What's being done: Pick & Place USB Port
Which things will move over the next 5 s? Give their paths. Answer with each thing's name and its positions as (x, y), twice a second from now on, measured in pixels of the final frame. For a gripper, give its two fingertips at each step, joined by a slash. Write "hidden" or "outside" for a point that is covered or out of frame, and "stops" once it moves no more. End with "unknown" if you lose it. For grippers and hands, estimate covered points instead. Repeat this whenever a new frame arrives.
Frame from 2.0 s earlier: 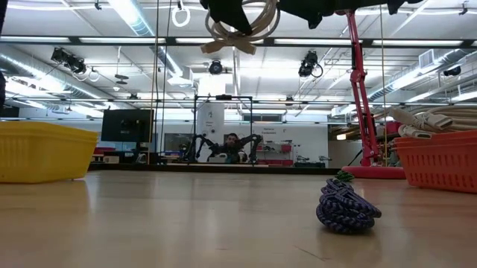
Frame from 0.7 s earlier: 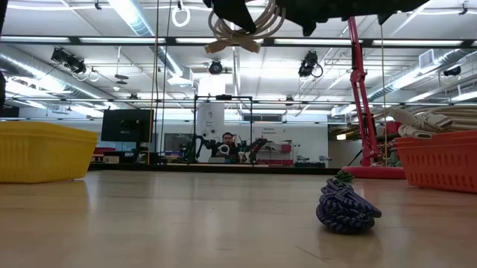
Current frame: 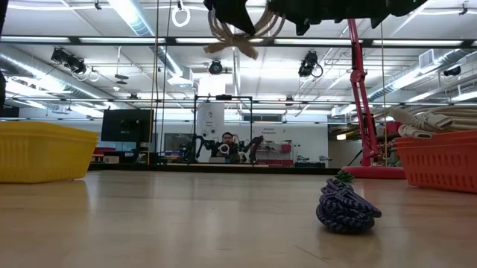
coiled white cable: (245, 22) (281, 32) (341, 39) (390, 51) (420, 55) (449, 59) (450, 59) (451, 73) (450, 74) (447, 81) (448, 83)
robot's left gripper: (253, 27)/(255, 29) (228, 37)/(231, 45) (207, 46)/(211, 54) (203, 54)/(207, 62) (200, 61)/(204, 69) (200, 63)/(203, 70) (200, 63)/(203, 71) (200, 64)/(203, 72) stops
robot's right gripper: (270, 9)/(270, 10) (295, 28)/(295, 28) (369, 14)/(369, 14) (408, 15)/(408, 16) (457, 15)/(457, 16) outside outside outside outside outside outside

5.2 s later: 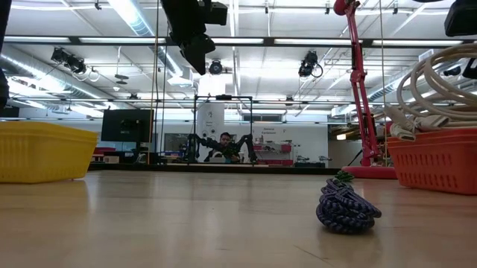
coiled white cable: (449, 83) (448, 88) (449, 96) (449, 101) stops
coiled white cable: hidden hidden hidden hidden hidden hidden hidden hidden hidden (9, 193) (75, 103)
robot's left gripper: (199, 67)/(203, 74) (200, 67)/(203, 74) (200, 67)/(203, 74) (200, 68)/(203, 74) (201, 73)/(204, 79) (130, 109)/(125, 114) outside outside outside outside (63, 103)/(61, 104)
robot's right gripper: outside (476, 63)/(471, 74) (454, 73)/(447, 86) (441, 71)/(435, 83) (387, 29)/(382, 42) (349, 25)/(340, 40) (343, 23)/(336, 38) outside/(338, 10) outside/(338, 18) (350, 8)/(338, 25) (347, 27)/(337, 42)

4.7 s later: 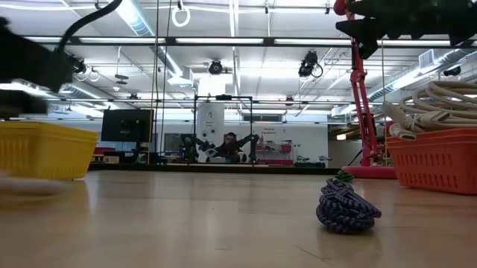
coiled white cable: (21, 186) (112, 48) (212, 44) (252, 38) (267, 33) (286, 29) (294, 29) (300, 30) (355, 19) (382, 42) (403, 32)
robot's left gripper: outside (119, 45)/(119, 45) (194, 28)/(195, 29) (238, 25)/(239, 25) (247, 21)/(248, 22) (263, 17)/(264, 17) (274, 21)/(275, 22) (255, 18)/(259, 23) (220, 19)/(223, 24) (218, 26)/(221, 30) (219, 32)/(222, 36)
robot's right gripper: (349, 10)/(338, 27) (347, 33)/(338, 48) outside/(335, 14) outside/(323, 16) (321, 10)/(313, 24) (320, 1)/(313, 16) (310, 15)/(309, 17) (315, 14)/(315, 15) outside (398, 23)/(397, 23) (414, 19)/(413, 20)

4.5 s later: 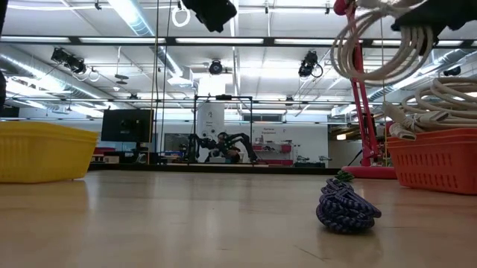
coiled white cable: (382, 42) (403, 32) (425, 23) (442, 29) (455, 47) (454, 60) (453, 73) (452, 77) (443, 74) (442, 83) (441, 85)
robot's left gripper: (218, 26)/(221, 30) (219, 32)/(222, 36) (207, 39)/(210, 44) (207, 42)/(209, 46) stops
robot's right gripper: (398, 23)/(397, 23) (414, 19)/(413, 20) outside outside outside outside outside outside (466, 64)/(463, 67) (470, 64)/(461, 72) (469, 63)/(457, 76)

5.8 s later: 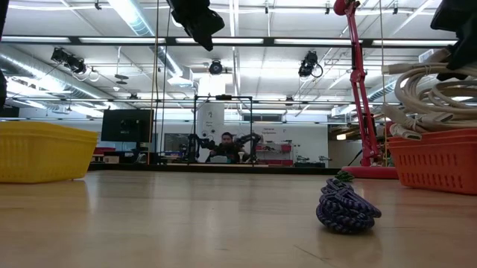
coiled white cable: (440, 89) (439, 92) (439, 98) (439, 100) stops
robot's left gripper: (208, 46)/(211, 49) (208, 46)/(210, 50) (207, 46)/(210, 50) (233, 55)/(236, 57) (255, 92)/(259, 93) (249, 99)/(252, 100) stops
robot's right gripper: (451, 69)/(442, 79) (440, 71)/(433, 79) (431, 59)/(426, 66) (405, 38)/(401, 46) (364, 32)/(364, 38) (341, 67)/(344, 68) (350, 86)/(352, 88) (350, 110)/(352, 112) (346, 125)/(347, 127) (342, 129)/(342, 131) (339, 129)/(339, 131)

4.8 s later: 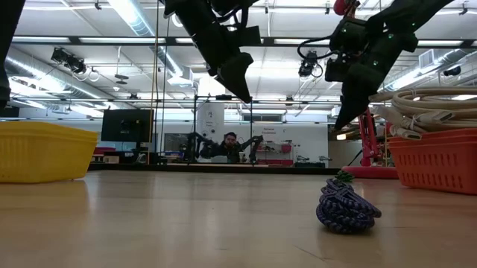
green cord bundle: (344, 178) (344, 178) (344, 178) (344, 178) (344, 178) (344, 179) (341, 176) (338, 172) (326, 138) (309, 83) (292, 28)
robot's left gripper: (247, 100)/(250, 102) (247, 100)/(249, 102) (244, 103)/(246, 104) (244, 103)/(246, 104) (244, 103)/(246, 105) (242, 104)/(244, 106) (242, 104)/(244, 106) (242, 105)/(244, 106) (242, 105)/(243, 106) (251, 99)/(252, 100) (266, 51)/(266, 50)
robot's right gripper: (338, 126)/(338, 128) (338, 141)/(338, 143) (346, 158)/(345, 158) (349, 159)/(347, 159) (348, 167)/(345, 168) (348, 169)/(345, 170) (346, 179)/(343, 180) (343, 178)/(343, 178) (311, 135)/(311, 135) (293, 38)/(293, 38) outside

